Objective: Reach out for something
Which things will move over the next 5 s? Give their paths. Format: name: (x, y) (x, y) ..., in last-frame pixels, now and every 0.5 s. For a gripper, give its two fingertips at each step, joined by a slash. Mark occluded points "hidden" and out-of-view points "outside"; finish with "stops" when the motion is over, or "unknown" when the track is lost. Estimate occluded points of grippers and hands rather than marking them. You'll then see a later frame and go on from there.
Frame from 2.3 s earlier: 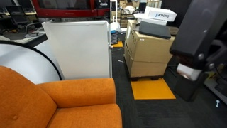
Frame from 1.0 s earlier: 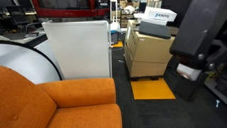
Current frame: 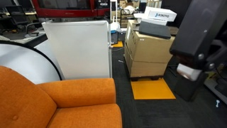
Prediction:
black robot gripper: (184, 97)/(226, 105) (184, 97)/(226, 105) (183, 97)/(226, 105) (183, 97)/(226, 104) (174, 90)/(222, 97) (171, 87)/(219, 94) (172, 87)/(220, 92) (169, 86)/(217, 92) (165, 86)/(212, 92) (165, 86)/(212, 93) (168, 86)/(215, 93)

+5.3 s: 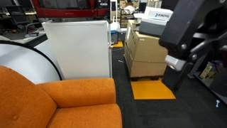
black robot gripper: (170, 87)/(217, 94) (169, 86)/(216, 92) (168, 85)/(216, 91) (165, 82)/(212, 89) (161, 77)/(207, 86) (156, 71)/(201, 81) (156, 73)/(202, 82) (160, 81)/(205, 88) (160, 82)/(206, 89) (159, 81)/(206, 89) (159, 80)/(206, 89)

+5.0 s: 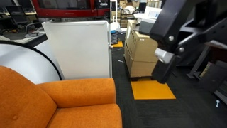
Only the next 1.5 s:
black robot gripper: (159, 80)/(206, 89) (162, 84)/(209, 92) (164, 87)/(212, 95) (164, 87)/(212, 95)

